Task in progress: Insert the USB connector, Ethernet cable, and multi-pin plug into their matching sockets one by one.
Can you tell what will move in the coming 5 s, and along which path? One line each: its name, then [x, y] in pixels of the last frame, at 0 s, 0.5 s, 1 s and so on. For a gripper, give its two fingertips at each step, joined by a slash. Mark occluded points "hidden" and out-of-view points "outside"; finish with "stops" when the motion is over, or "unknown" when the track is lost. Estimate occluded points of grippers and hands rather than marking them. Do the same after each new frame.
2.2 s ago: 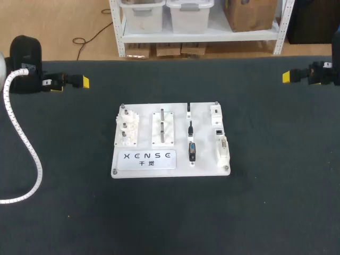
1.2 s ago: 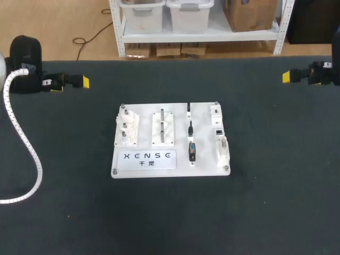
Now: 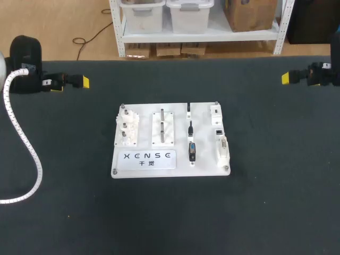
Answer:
small black USB connector: [189, 107] [189, 107] [189, 107] [189, 107] [189, 107] [189, 107] [189, 107] [189, 107] [189, 107] [191, 106] [205, 102]
robot's right gripper: [284, 81]/[307, 82] [242, 74]/[270, 76] [203, 89]/[234, 88] [185, 101]/[215, 97] [179, 106]/[209, 103] [179, 106]/[210, 103] [181, 107]/[212, 107] [187, 110]/[201, 109] [189, 110]/[194, 110] [189, 106]/[192, 106] [203, 100]/[206, 100]

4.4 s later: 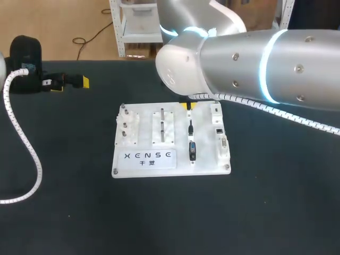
small black USB connector: [189, 106] [203, 103] [213, 102] [217, 106] stops
robot's right gripper: [189, 107]/[192, 107] [199, 99]/[201, 99] [216, 106]/[219, 106] [218, 109]/[221, 109] [216, 109]/[219, 109] [218, 109]/[221, 109] [217, 109]/[220, 109] [216, 109]/[219, 109] [217, 111]/[220, 111] [219, 116]/[222, 116] [199, 103]/[220, 103]

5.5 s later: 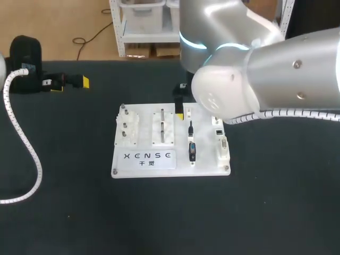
black Ethernet plug: [191, 129] [191, 129] [192, 129] [203, 118] [218, 124] [222, 124] [222, 126] [221, 128] [220, 128] [220, 129] hidden
robot's right gripper: [185, 119]/[217, 118] [189, 130]/[207, 129] [191, 132]/[196, 131] [203, 121]/[208, 121] [220, 127]/[224, 127] [221, 127]/[225, 127] [221, 128]/[225, 128] [220, 131]/[225, 131] [220, 131]/[225, 131] [202, 123]/[228, 122] [186, 141]/[219, 139]

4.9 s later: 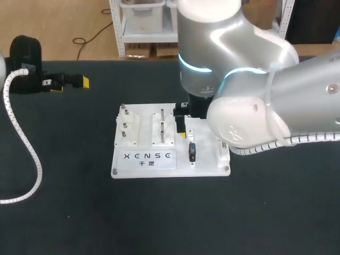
black multi-pin plug: [192, 152] [192, 152] [192, 152] [192, 152] [192, 152] [192, 152] [194, 145] [216, 136] [222, 138] [225, 139] [226, 139]
robot's right gripper: [187, 137]/[221, 135] [181, 146]/[215, 143] [177, 149]/[211, 147] [178, 148]/[211, 146] [180, 152]/[207, 152] [189, 154]/[198, 153] [193, 147]/[199, 147] [214, 137]/[220, 137] [223, 141]/[229, 141] stops

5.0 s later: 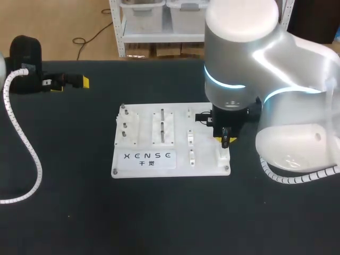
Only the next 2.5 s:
robot's right gripper: [224, 140]/[230, 140] [223, 142]/[229, 142] [225, 144]/[231, 144] [225, 145]/[231, 145] [226, 145]/[232, 145] [220, 150]/[240, 150]

